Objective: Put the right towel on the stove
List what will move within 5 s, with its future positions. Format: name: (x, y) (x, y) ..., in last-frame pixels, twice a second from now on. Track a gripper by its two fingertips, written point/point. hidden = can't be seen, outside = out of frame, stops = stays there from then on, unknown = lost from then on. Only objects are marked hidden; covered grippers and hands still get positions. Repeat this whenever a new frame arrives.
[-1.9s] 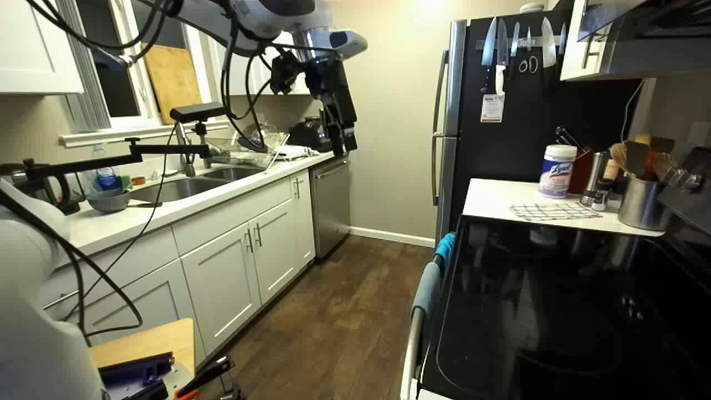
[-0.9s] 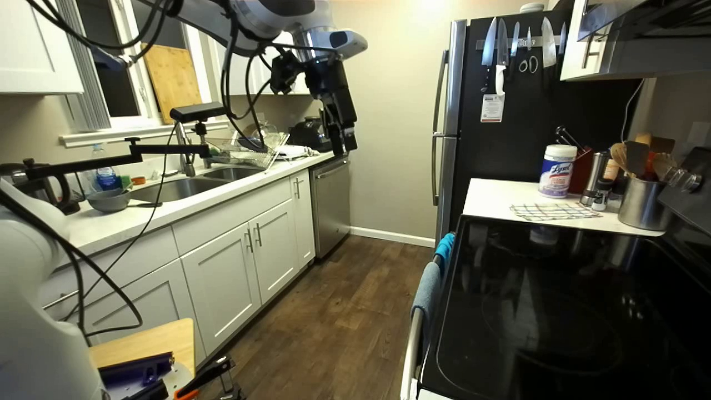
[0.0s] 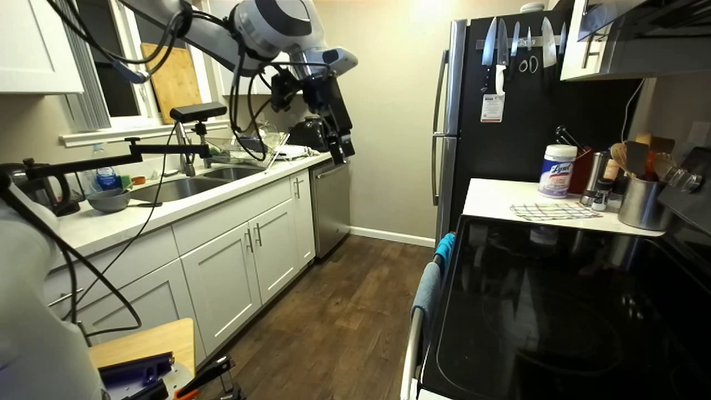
gripper: (350, 156)/(341, 164) (399, 131)/(382, 146) (419, 132)/(399, 148) (426, 140)/(402, 151) (423, 174)/(397, 178) (433, 212)/(406, 212) (433, 230)/(406, 230) (432, 234)/(405, 234) (431, 235)/(404, 234) (428, 249)/(402, 248) (429, 262)/(403, 260)

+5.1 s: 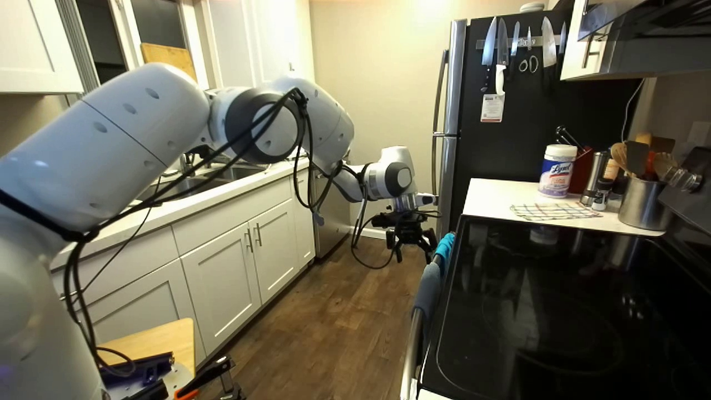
gripper: (428, 263)/(402, 262) (429, 269)/(401, 269) (432, 280)/(404, 281) (440, 281)/(411, 282) (440, 276)/(412, 278) (434, 277)/(406, 278) (433, 276)/(405, 277) (435, 278)/(407, 278) (432, 280)/(413, 281) (431, 279)/(424, 279) (428, 276)/(425, 276)

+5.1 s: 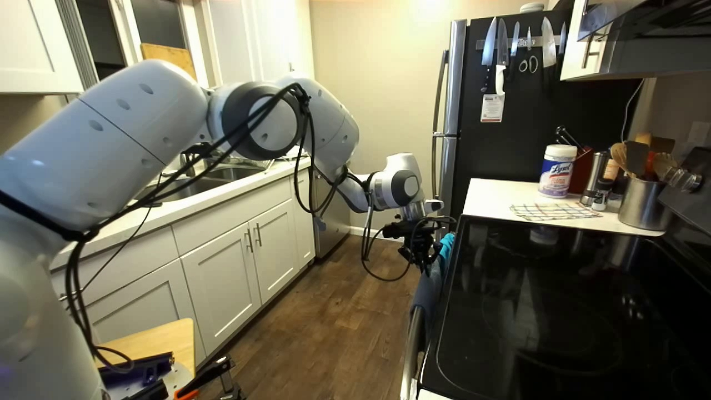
grey-blue towel: (427, 293) (427, 291) (425, 288) (432, 285) (441, 282) (450, 278) (469, 272) (488, 265) (500, 260) (506, 265) (518, 278)
gripper: (428, 276)/(425, 276) (430, 266)/(428, 266) (432, 254)/(430, 254) (449, 250)/(446, 250) (476, 248)/(473, 247) (497, 255)/(494, 255) (521, 263)/(517, 262) (551, 229)/(546, 229) (563, 219)/(559, 219) (569, 219)/(565, 219) (581, 227)/(557, 228)

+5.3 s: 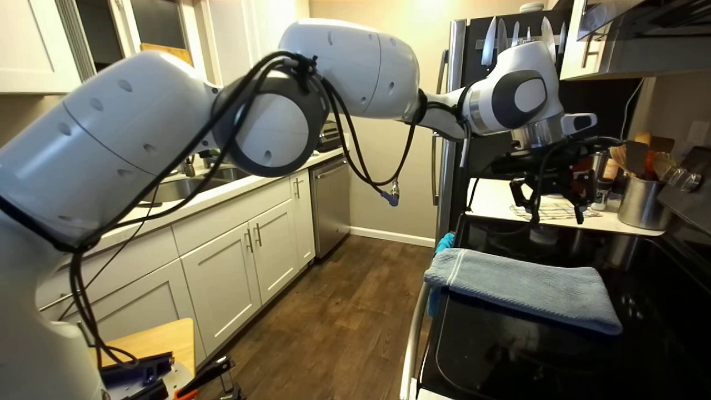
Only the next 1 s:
gripper: (580, 223)/(542, 224) (521, 213)/(483, 211) (485, 213)/(452, 209)

